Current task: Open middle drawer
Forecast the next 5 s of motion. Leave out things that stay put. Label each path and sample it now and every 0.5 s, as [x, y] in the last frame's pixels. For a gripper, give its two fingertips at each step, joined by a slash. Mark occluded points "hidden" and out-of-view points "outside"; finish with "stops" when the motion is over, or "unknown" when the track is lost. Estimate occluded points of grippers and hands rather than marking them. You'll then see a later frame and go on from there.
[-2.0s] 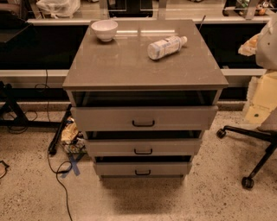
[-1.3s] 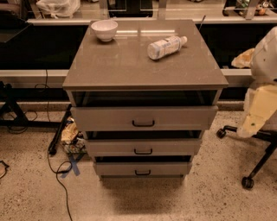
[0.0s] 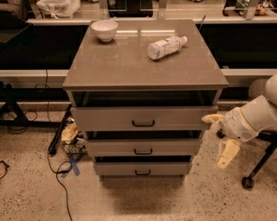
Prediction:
gripper: [202, 119]/[219, 167] [201, 130]/[217, 178] [196, 142]/[212, 189] [191, 146]/[204, 192] [186, 146]/[199, 191] [182, 145]/[195, 188] [181, 144]/[193, 186] [176, 139]/[186, 181] [173, 136]/[180, 175] [170, 132]/[175, 169] [168, 134]/[171, 161]

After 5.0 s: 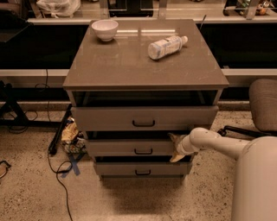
gripper: [168, 134]/[171, 161] [169, 136]/[171, 154] [170, 137]/[171, 151] [170, 138]/[171, 151] [170, 137]/[171, 155] [170, 137]/[172, 161] [172, 132]/[177, 169] [171, 133]/[176, 171] [171, 136]/[175, 169] [175, 142]/[176, 163] [176, 143]/[177, 160]

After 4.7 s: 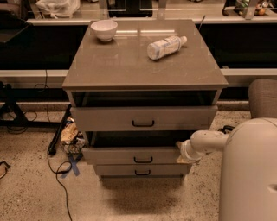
gripper: [176, 143]/[177, 161] [176, 144]/[177, 159] [176, 144]/[177, 157] [176, 144]/[177, 160] [177, 144]/[178, 172] [175, 143]/[177, 171] [174, 142]/[176, 170] [174, 142]/[175, 166] [176, 146]/[176, 164] [178, 150]/[178, 165] [180, 154]/[179, 168]

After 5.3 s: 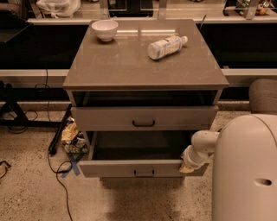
grey drawer with black handle: [144, 155] [144, 155] [144, 155] [144, 155] [144, 155] [144, 157] [144, 161] [144, 161] [144, 162] [144, 165] [144, 166]
gripper: [181, 156]/[180, 171] [181, 156]/[180, 171] [181, 156]/[180, 172] [181, 154]/[182, 182] [177, 151]/[182, 191] [180, 155]/[184, 198] [185, 163]/[189, 208] [184, 167]/[187, 200] [184, 171]/[184, 193] [184, 177]/[184, 191] [185, 179]/[185, 194]

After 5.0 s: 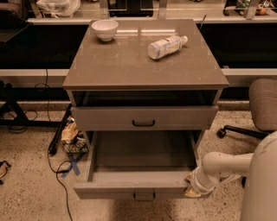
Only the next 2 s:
grey drawer with black handle: [144, 166] [144, 170] stops
gripper: [185, 179]/[185, 194] [187, 185]/[187, 201] [187, 189]/[187, 205] [187, 185]/[187, 205] [184, 175]/[185, 206]

